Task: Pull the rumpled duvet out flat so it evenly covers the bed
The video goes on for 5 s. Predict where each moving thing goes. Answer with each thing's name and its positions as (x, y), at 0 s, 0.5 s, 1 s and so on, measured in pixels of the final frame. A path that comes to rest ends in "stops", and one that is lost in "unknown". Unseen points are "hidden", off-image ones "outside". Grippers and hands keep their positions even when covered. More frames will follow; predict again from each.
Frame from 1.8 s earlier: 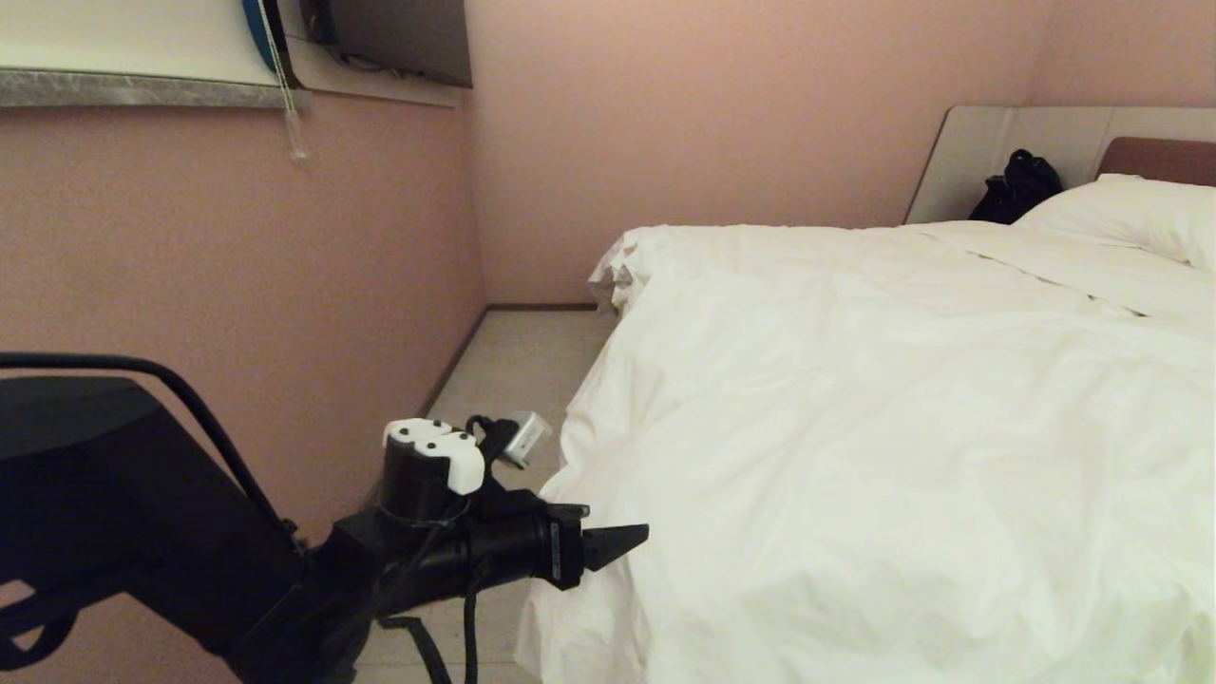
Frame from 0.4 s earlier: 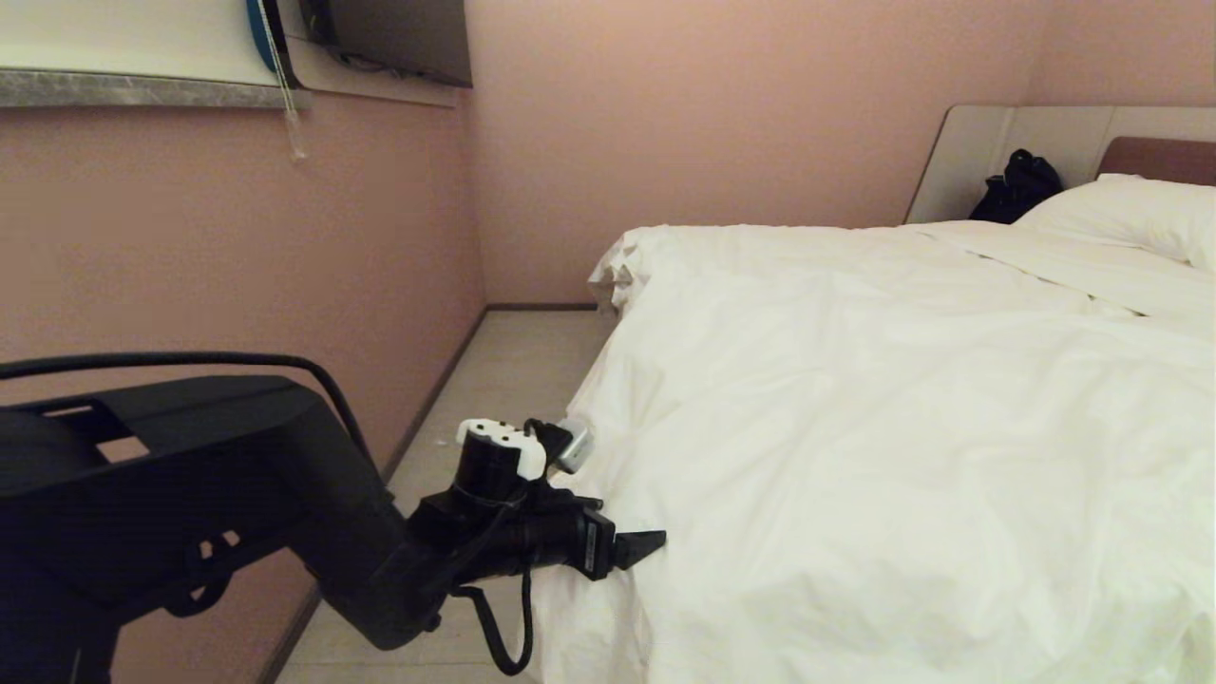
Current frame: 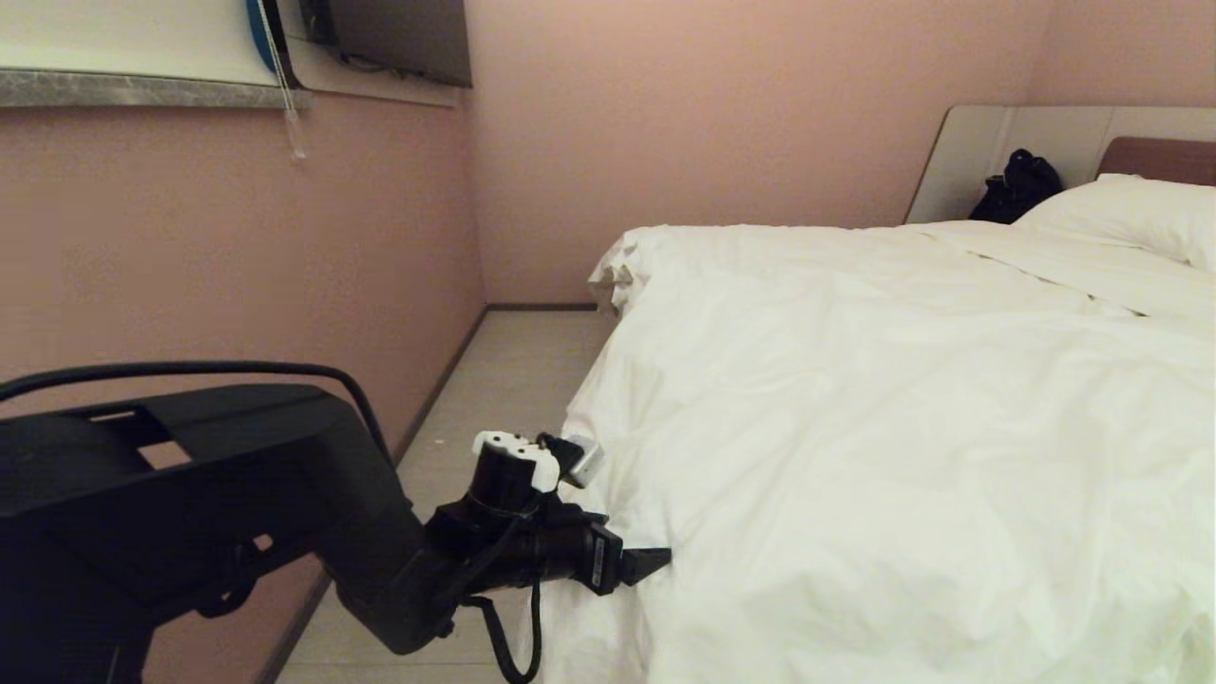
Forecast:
robot's left gripper: (623, 544) (626, 550) (628, 549) (625, 549) (606, 566) (586, 585) (610, 541) (639, 494) (654, 436) (659, 441) (662, 446)

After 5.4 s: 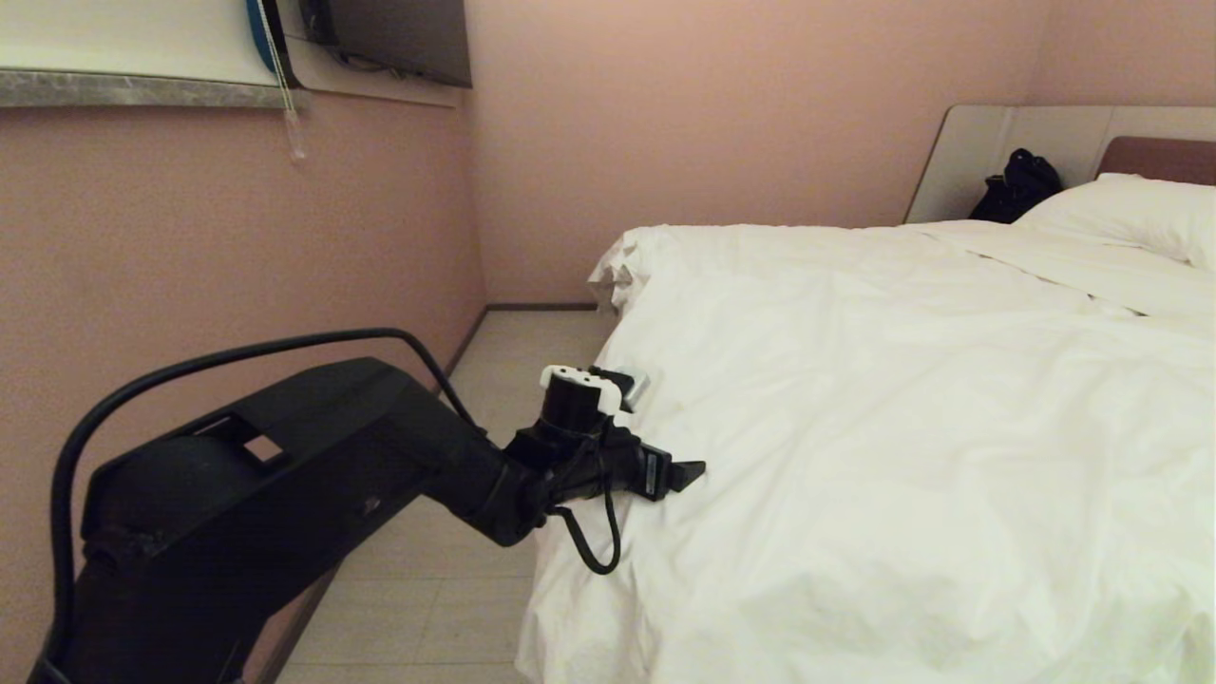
robot's left gripper: (662, 460) (659, 485) (658, 492) (671, 496) (702, 513) (723, 523) (742, 540) (744, 550) (718, 506) (664, 469) (619, 538)

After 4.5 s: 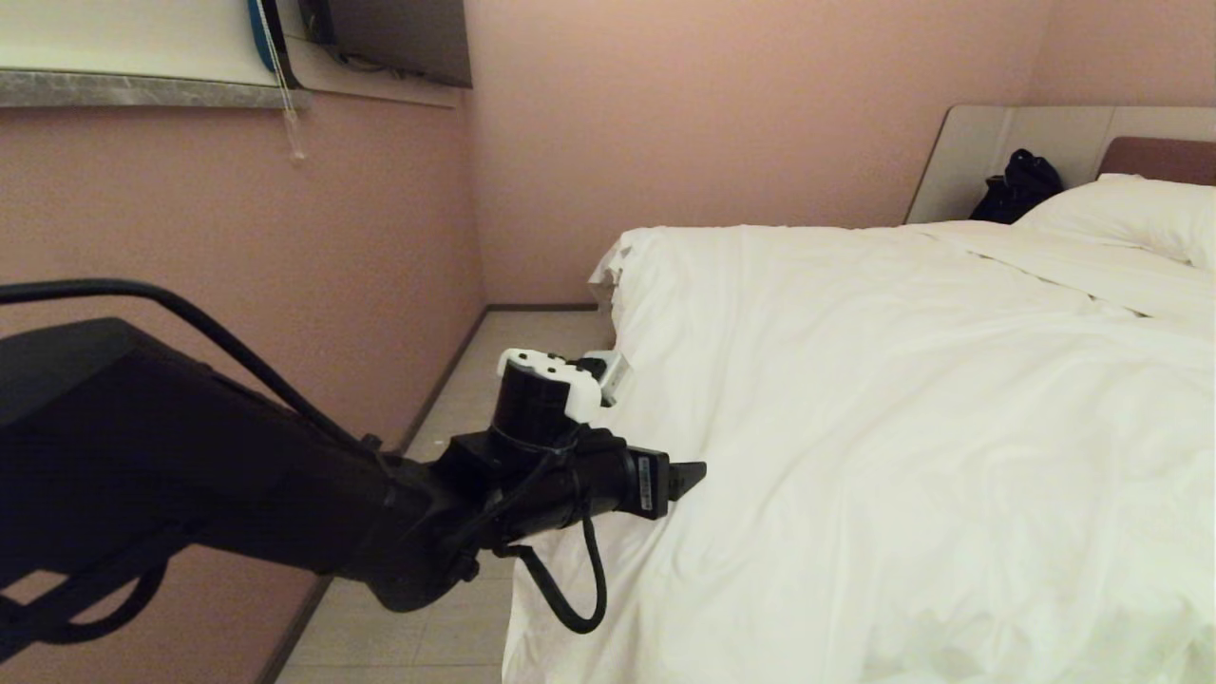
robot's left gripper: (661, 471) (617, 542) (644, 577) (681, 591) (685, 603) (679, 606) (632, 560) (564, 505) (563, 474) (578, 528) (609, 568)

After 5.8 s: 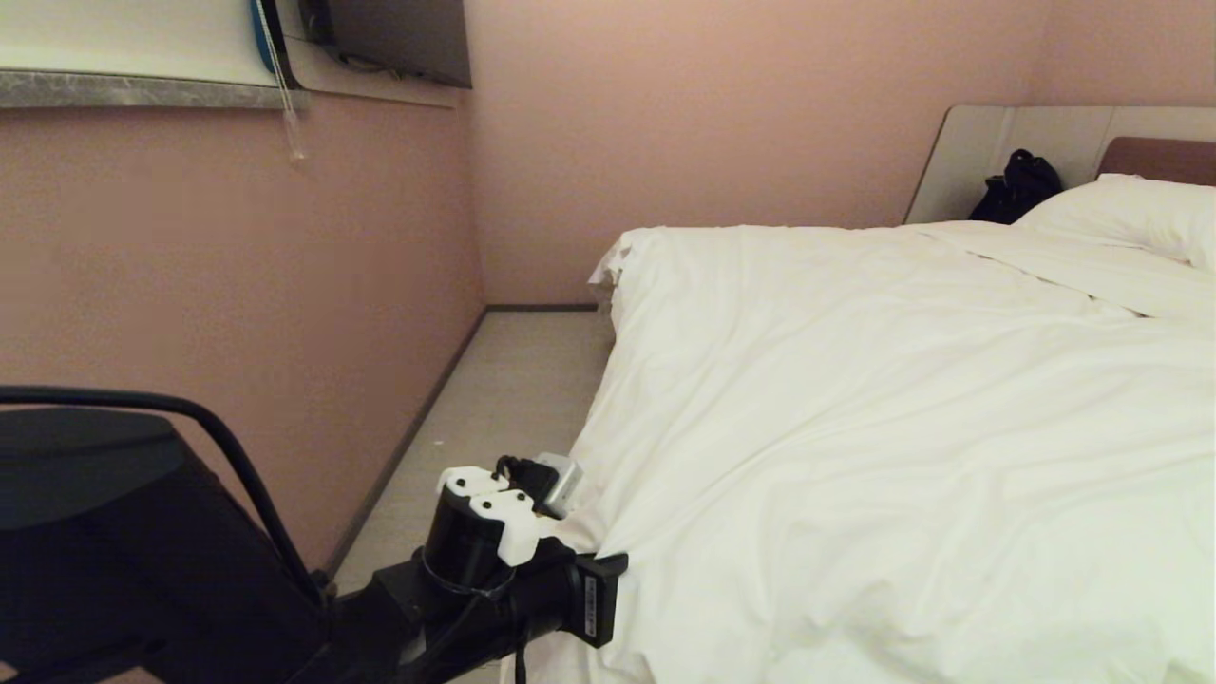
robot's left gripper: (609, 572) (611, 584) (622, 638) (608, 562) (620, 463) (646, 447) (680, 483) (704, 524) (743, 548) (750, 538) (756, 530)

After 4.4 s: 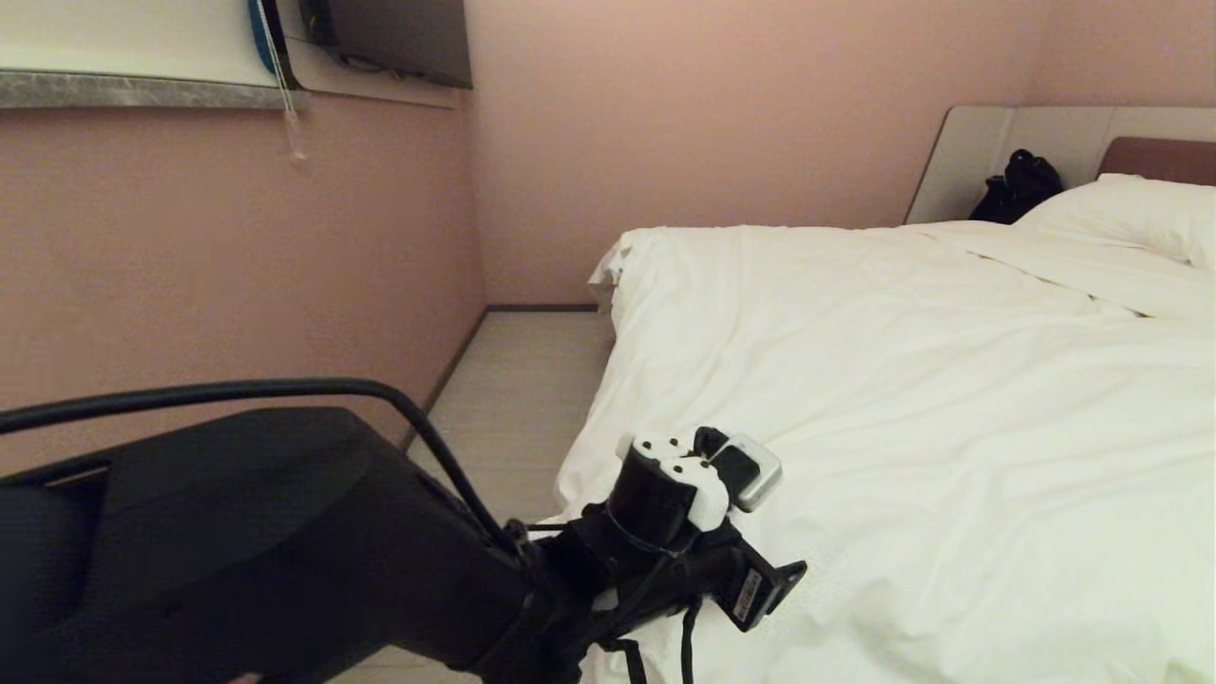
robot's left gripper: (752, 541) (755, 529) (758, 537) (764, 542) (834, 631) (859, 625) (820, 508) (786, 486) (809, 586) (881, 674) (787, 546)

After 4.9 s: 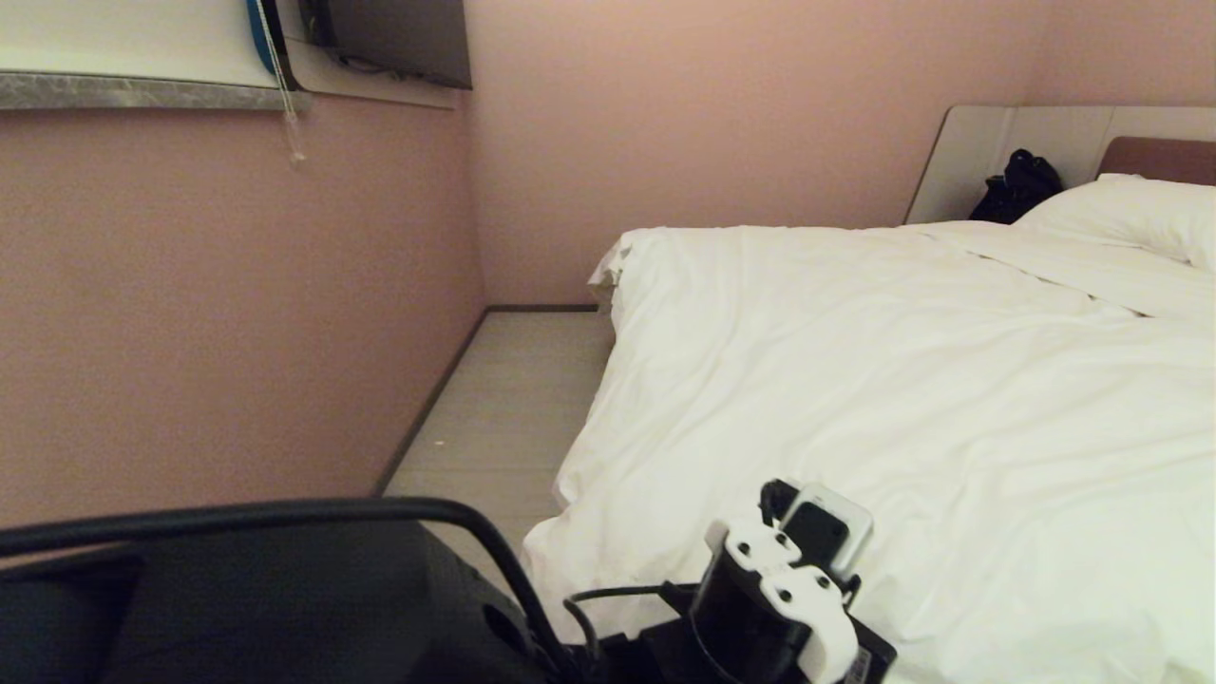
white duvet: (887, 466) (887, 466) (887, 466) (887, 466) (887, 466) (887, 466) (887, 466) (887, 466) (887, 466) (885, 459) (880, 436)
robot's left gripper: (830, 587) (642, 478) (377, 490) (85, 595) outside outside outside outside stops

